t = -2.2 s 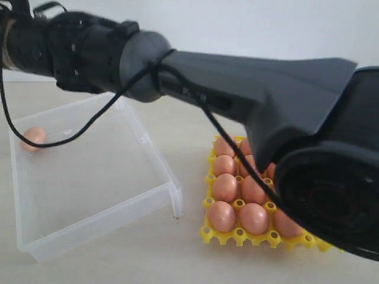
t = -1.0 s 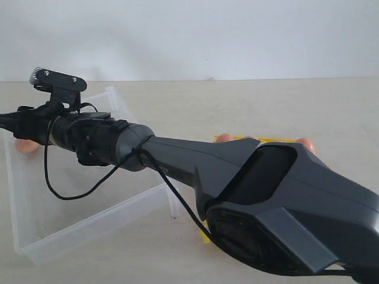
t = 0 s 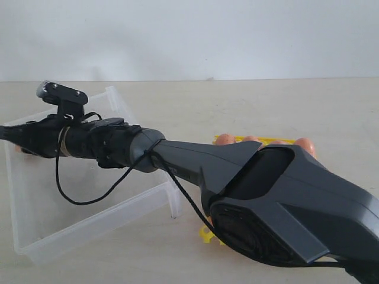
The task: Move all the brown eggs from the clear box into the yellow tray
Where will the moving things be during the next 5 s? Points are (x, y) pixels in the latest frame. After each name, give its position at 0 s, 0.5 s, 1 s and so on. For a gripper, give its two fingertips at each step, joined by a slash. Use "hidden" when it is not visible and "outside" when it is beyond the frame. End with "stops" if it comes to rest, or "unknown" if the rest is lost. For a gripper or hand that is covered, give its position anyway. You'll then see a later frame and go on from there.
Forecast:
brown egg: (27, 143) hidden (21, 144) (21, 144) (23, 144) (30, 145) (38, 148) (45, 152) stops
clear plastic box: (85, 174) (81, 176) (79, 177) (79, 177) (81, 177) (88, 177) (101, 181) (110, 184) stops
yellow egg tray: (269, 193) (269, 193) (269, 193) (269, 193) (269, 193) (269, 194) (272, 195) (278, 197) stops
robot's right gripper: (15, 135)/(27, 137) (6, 162)/(7, 162) outside (37, 66)/(37, 66) (128, 162)/(128, 162) (158, 147)/(158, 147) (168, 172)/(168, 172) (194, 188)/(194, 188) (91, 166)/(101, 162) (14, 115)/(50, 121) (46, 132)/(74, 143)

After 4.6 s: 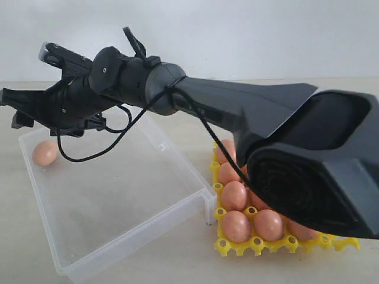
brown egg: (46, 153) (46, 153) (46, 153) (47, 152) (46, 152) (45, 153) (45, 153) (46, 152) (44, 155) (48, 154) (67, 148)
robot's right gripper: (15, 122)/(50, 129) (44, 130)/(73, 142) (31, 126)/(62, 131) (39, 149)/(68, 152) (42, 149)/(66, 150) (44, 151)/(61, 148) (44, 149)/(56, 147) (40, 140)/(64, 147) (35, 151)/(56, 155) (36, 152)/(59, 152) (66, 150)/(87, 140)

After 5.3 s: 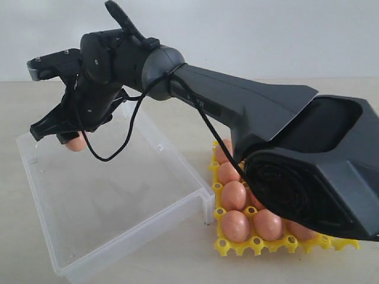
brown egg: (76, 140) (60, 118) hidden hidden hidden hidden hidden (269, 1) (292, 6) (315, 11) hidden
robot's right gripper: (63, 138)/(84, 128) (46, 118)/(71, 109) (8, 55)/(39, 48) outside outside outside outside outside (254, 43)/(262, 29) outside (341, 36)/(370, 37)

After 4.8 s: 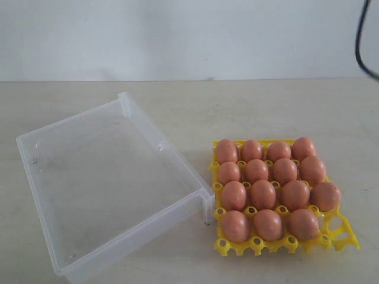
brown egg: hidden hidden (371, 156) hidden (376, 27) (357, 64) (325, 126) (333, 152) (336, 202) (341, 213) (338, 217)
robot's right gripper: outside outside (376, 152)/outside outside outside outside (320, 118)/(329, 113) (335, 150)/(346, 137) (333, 203)/(344, 189) (340, 211)/(353, 198) (330, 226)/(341, 210)

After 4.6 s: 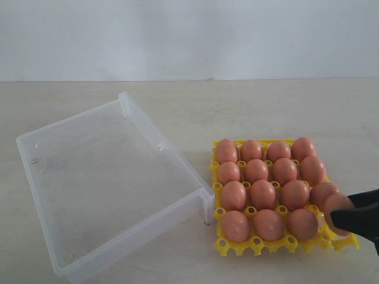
brown egg: (340, 215) (337, 218) (335, 222) stops
robot's right gripper: (337, 214)/(349, 201) (330, 226)/(341, 210) (327, 226)/(342, 210) (323, 207)/(340, 192) (320, 159)/(330, 155) (356, 52)/(356, 52) outside outside outside outside outside

